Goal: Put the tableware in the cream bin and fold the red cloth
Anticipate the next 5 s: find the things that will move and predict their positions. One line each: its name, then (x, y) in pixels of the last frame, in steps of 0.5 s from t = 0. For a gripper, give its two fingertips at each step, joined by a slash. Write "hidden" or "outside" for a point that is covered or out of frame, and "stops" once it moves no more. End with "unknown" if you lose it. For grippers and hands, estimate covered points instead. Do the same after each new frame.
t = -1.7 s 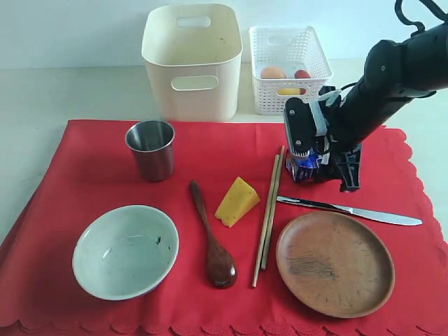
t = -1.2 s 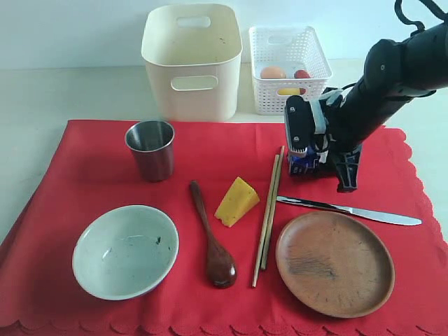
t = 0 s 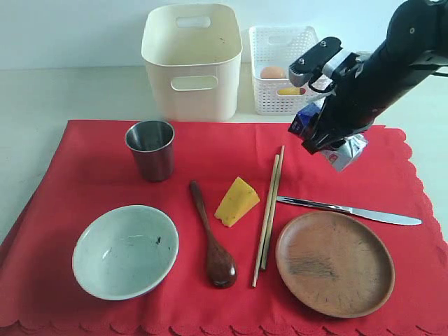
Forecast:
blue and white milk carton: (328, 134) (318, 89) (310, 48) (298, 32) (284, 45) (278, 55) (269, 65) stops
brown egg: (273, 74) (273, 74) (273, 74) (273, 74) (272, 74) (278, 73) (290, 69) stops
robot's right gripper: (308, 147)/(330, 128) (300, 115)/(326, 98) (291, 34)/(323, 27) (282, 22)/(312, 19) (268, 48)/(295, 47) (266, 49)/(297, 48) (263, 22)/(305, 20) (286, 18)/(300, 16) (247, 64)/(248, 64) (179, 123)/(179, 123) (179, 163)/(182, 161)

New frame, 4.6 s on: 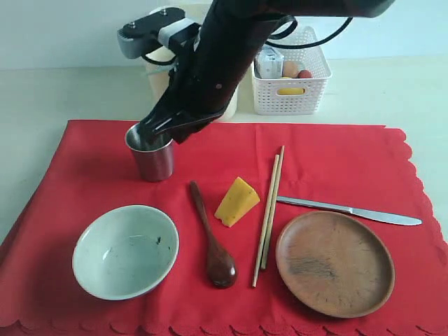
yellow cheese wedge: (237, 202) (237, 202) (237, 202) (237, 203) (234, 208) (222, 170) (204, 102) (248, 8) (272, 27) (279, 43) (265, 69)
robot's right gripper: (177, 137)/(177, 137) (184, 171)/(190, 166) (215, 213)/(236, 174) (238, 223)/(231, 177) (244, 225)/(238, 196) (239, 207)/(236, 183) (213, 115)/(217, 87) (255, 26)/(274, 6) (271, 40)/(291, 31) (269, 58)/(289, 54) (260, 58)/(298, 52)

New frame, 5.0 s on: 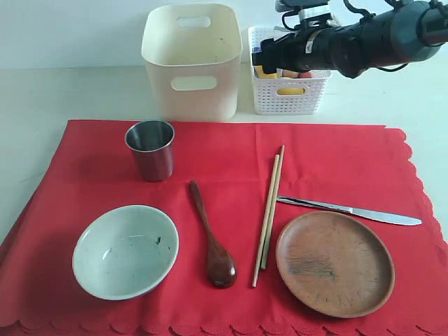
round wooden plate: (335, 264) (335, 264) (335, 264) (335, 264) (335, 264) (335, 264) (335, 264) (335, 264) (335, 264) (354, 262) (366, 261)
robot's right gripper: (260, 58)/(298, 52) (299, 45)/(341, 37) (340, 46)/(340, 46) (330, 87)/(331, 87) (329, 108)/(330, 108) (299, 128)/(299, 128) (260, 169)/(260, 169) (259, 167)/(285, 160) (256, 182)/(285, 173) (259, 183)/(273, 180) (258, 177)/(258, 177)

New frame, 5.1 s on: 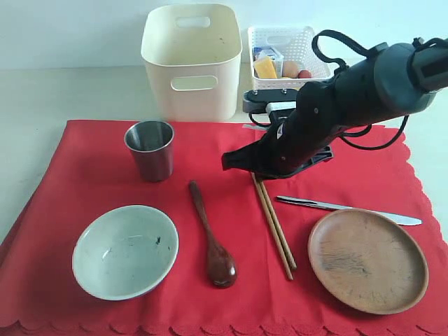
pair of wooden chopsticks: (270, 211) (270, 213) (267, 213) (267, 212) (254, 167) (241, 86) (226, 25) (204, 7) (196, 7) (209, 8) (218, 24)
robot's right gripper: (257, 177)/(259, 177) (251, 180)/(268, 178) (244, 187)/(262, 184) (247, 190)/(255, 188) (234, 138)/(243, 136) (222, 31)/(232, 31) outside outside outside outside outside

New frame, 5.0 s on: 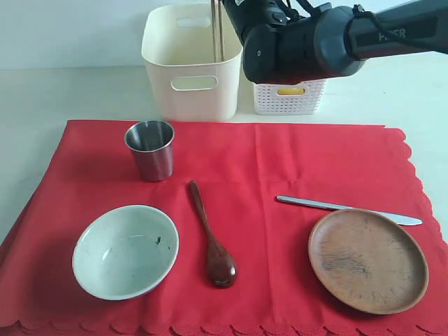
pair of wooden chopsticks: (218, 24) (197, 78) (197, 78) (197, 78) (197, 78) (197, 78) (197, 78) (197, 78) (197, 78) hidden (197, 78)
dark wooden spoon: (214, 242) (214, 242) (214, 242) (214, 242) (214, 242) (214, 242) (214, 242) (213, 241) (237, 211) (243, 102) (229, 36)
robot's right gripper: outside outside outside (258, 39)/(262, 36) (216, 156)/(219, 154) (197, 208)/(213, 195) (193, 222)/(216, 205) (198, 236)/(215, 221) (224, 222)/(228, 217) (220, 81)/(225, 76) (215, 7)/(221, 5)

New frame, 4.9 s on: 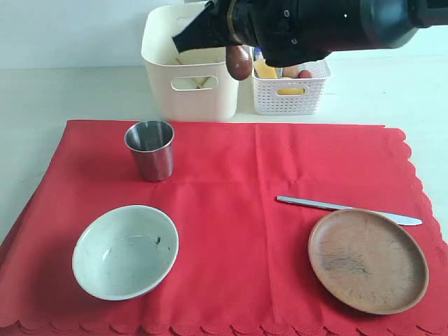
dark wooden spoon: (233, 39) (211, 21) (199, 35) (198, 84) (198, 84) (198, 84) hidden hidden hidden hidden hidden
robot's right gripper: (213, 17)/(219, 14) outside (190, 2)/(196, 1) (187, 6)/(219, 4) (235, 3)/(244, 2) (264, 38)/(264, 37) (205, 104)/(205, 104) (177, 116)/(197, 108) (152, 134)/(181, 123) (154, 145)/(182, 133) (154, 146)/(182, 135)

